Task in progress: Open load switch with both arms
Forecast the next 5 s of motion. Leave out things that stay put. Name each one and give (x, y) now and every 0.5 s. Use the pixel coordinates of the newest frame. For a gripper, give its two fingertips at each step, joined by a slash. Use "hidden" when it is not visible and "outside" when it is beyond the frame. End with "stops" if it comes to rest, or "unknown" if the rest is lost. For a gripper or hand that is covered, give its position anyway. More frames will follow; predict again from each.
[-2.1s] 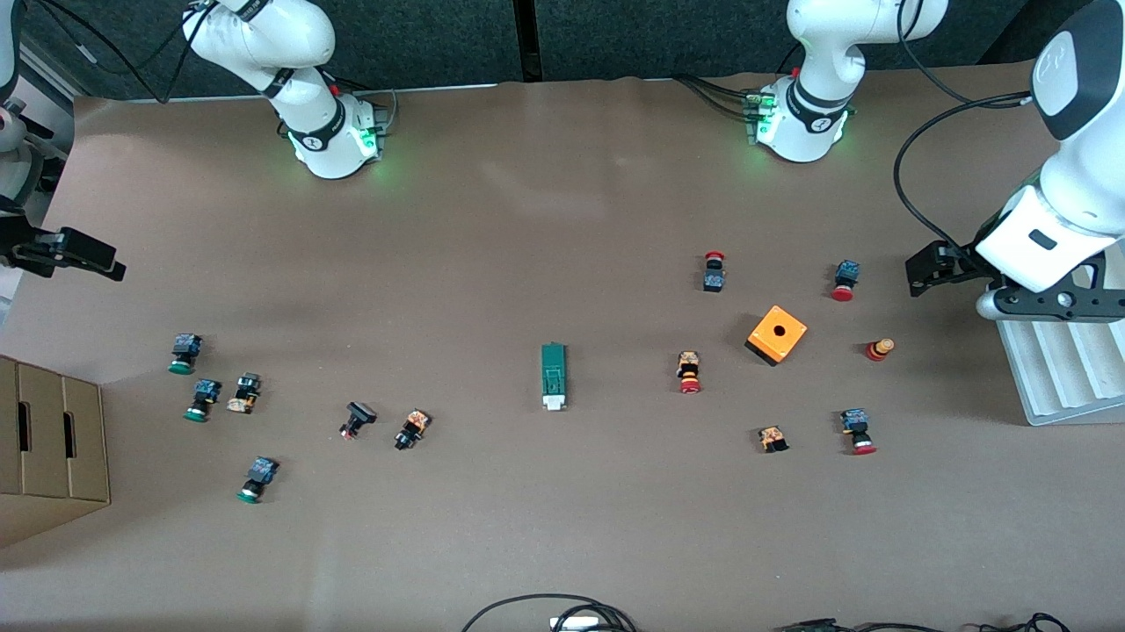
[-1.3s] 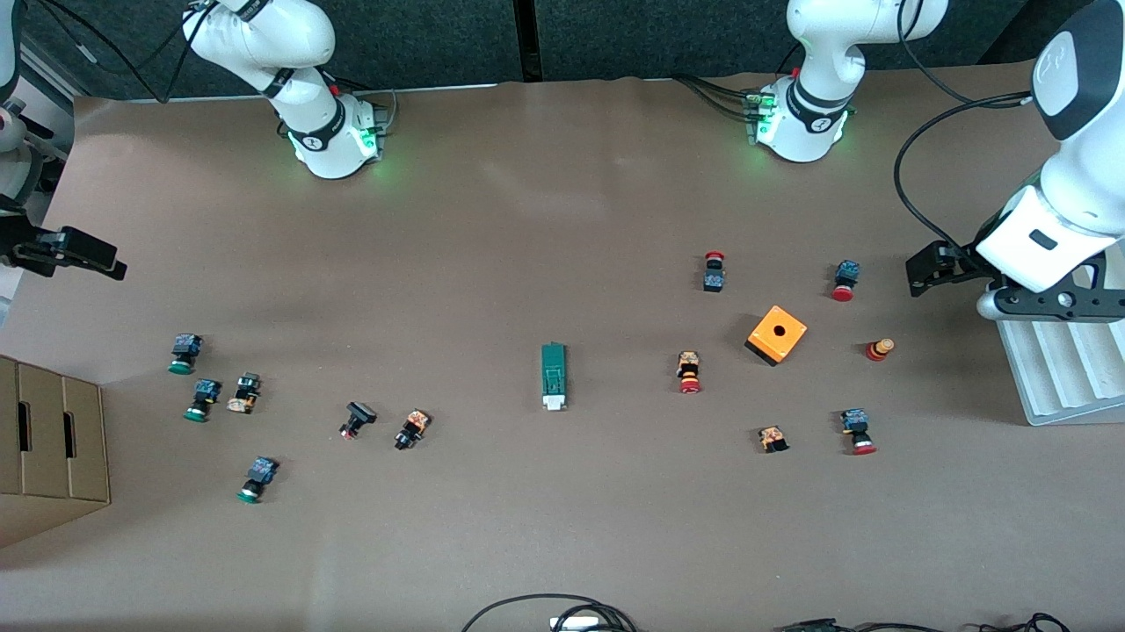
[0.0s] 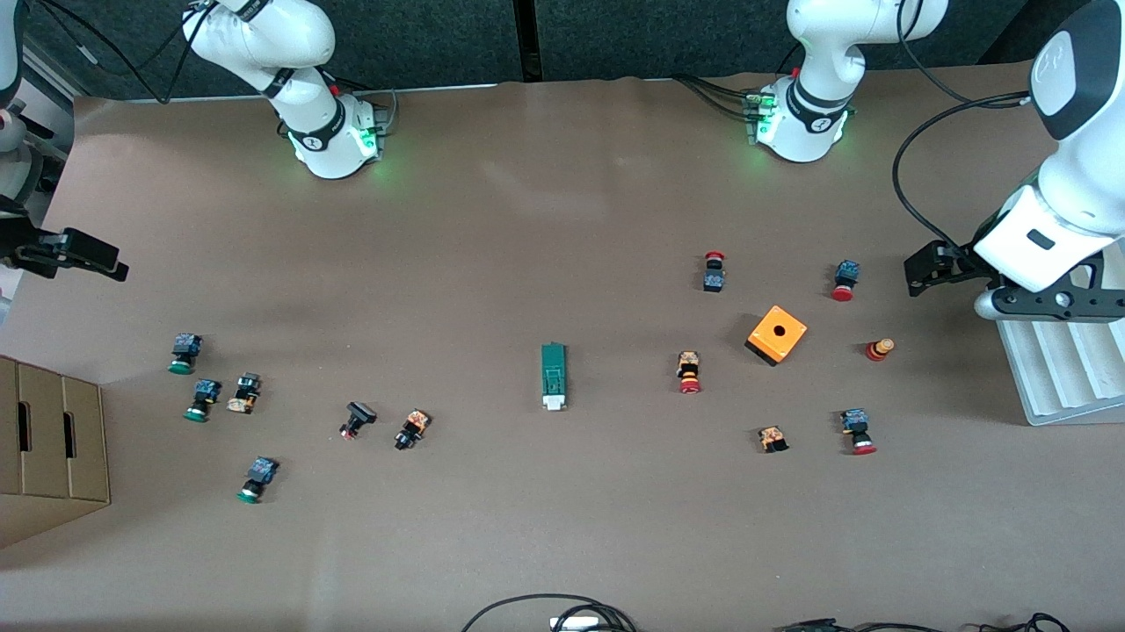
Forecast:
robot's left gripper: (914, 292)/(987, 293) (906, 290)/(978, 290) (822, 281)/(891, 274) (715, 263)/(780, 251) (634, 274)/(694, 254) (571, 284)/(625, 263) (533, 317)/(585, 307) (530, 333)/(577, 327) (534, 354)/(579, 352) (526, 358)/(571, 355) (532, 366)/(574, 364)
robot's right gripper: (57, 274)/(123, 277) (73, 284)/(136, 286) (98, 290)/(155, 299) (168, 311)/(212, 336) (230, 323)/(258, 365) (286, 339)/(302, 393) (336, 356)/(347, 414) (394, 371)/(399, 431) (448, 371)/(452, 429) (513, 365)/(517, 417) (542, 375)/(544, 423)

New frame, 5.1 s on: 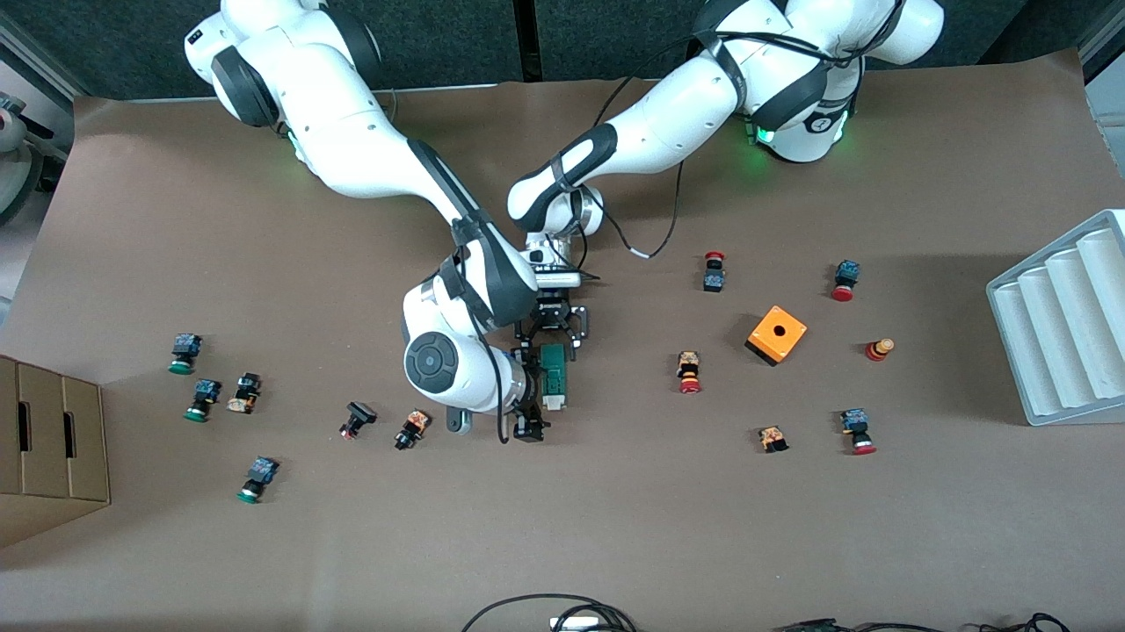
robot's right gripper: (542, 377)/(544, 425) (545, 385)/(546, 430) (556, 383)/(557, 424) (557, 386)/(557, 421) (559, 390)/(559, 415) (559, 389)/(559, 414) (559, 387)/(559, 412) (558, 383)/(559, 408) (557, 379)/(557, 404) (557, 377)/(557, 401) (556, 374)/(556, 393)

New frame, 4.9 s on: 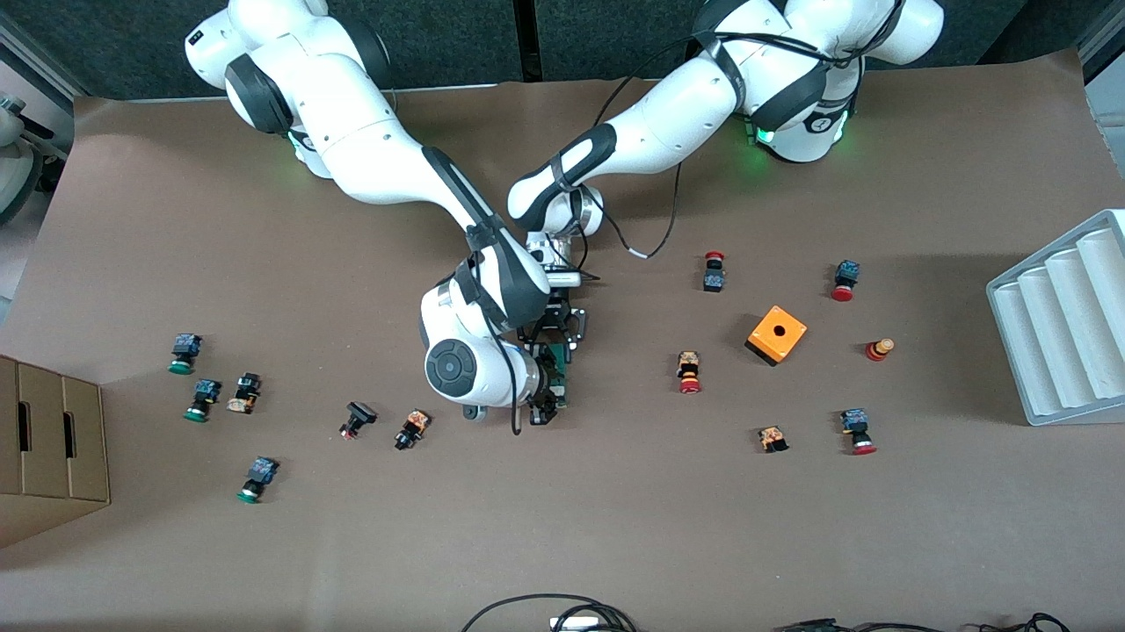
robot's right gripper: (557, 376)/(557, 396) (557, 369)/(557, 389) (558, 367)/(559, 387) (555, 365)/(556, 384) (554, 365)/(555, 384) (554, 357)/(554, 377) (553, 351)/(554, 370) stops

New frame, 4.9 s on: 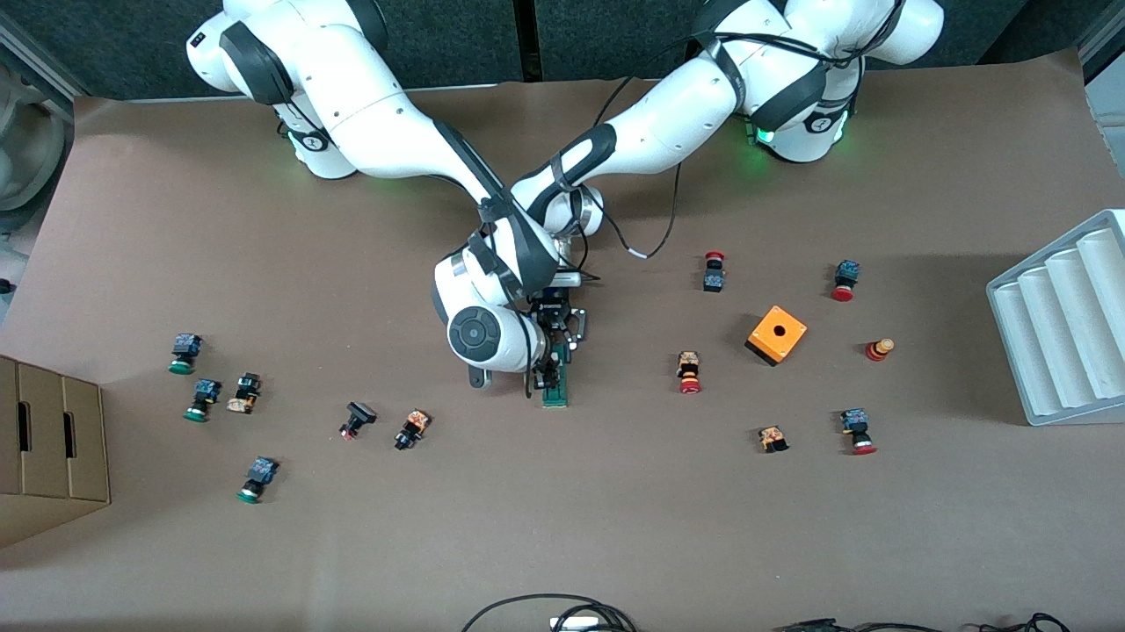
robot's left gripper: (535, 368)/(567, 367) (535, 368)/(567, 367) (535, 368)/(567, 367) (535, 368)/(567, 367) (533, 368)/(570, 366) (529, 365)/(573, 364) (532, 362)/(576, 357) (530, 352)/(573, 346) (537, 347)/(578, 343) (558, 338)/(599, 347) (587, 337)/(637, 355)
robot's right gripper: (549, 344)/(551, 363) (549, 345)/(551, 364) (536, 350)/(538, 385) (421, 370)/(437, 421) (258, 331)/(295, 368) (89, 278)/(144, 286) (51, 279)/(113, 281) (44, 284)/(108, 285) (47, 295)/(111, 296) stops

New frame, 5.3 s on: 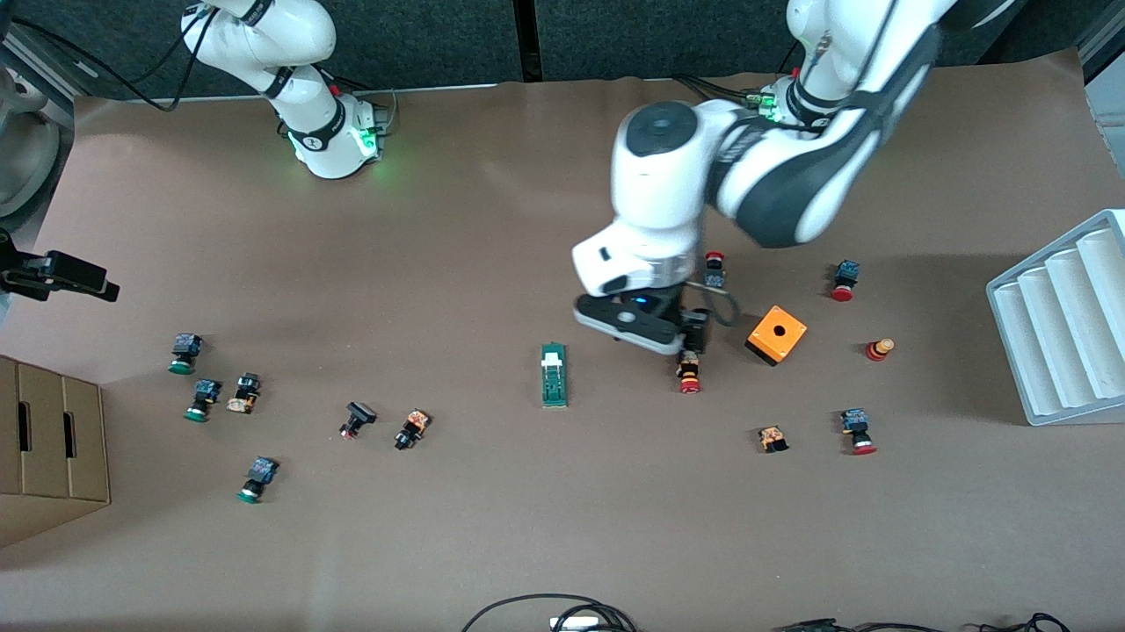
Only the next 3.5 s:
robot's left gripper: (622, 341)/(680, 362) (695, 336)/(765, 350) (785, 345)/(858, 357) (918, 322)/(994, 326) (950, 289)/(1023, 288) (954, 285)/(1027, 283) stops

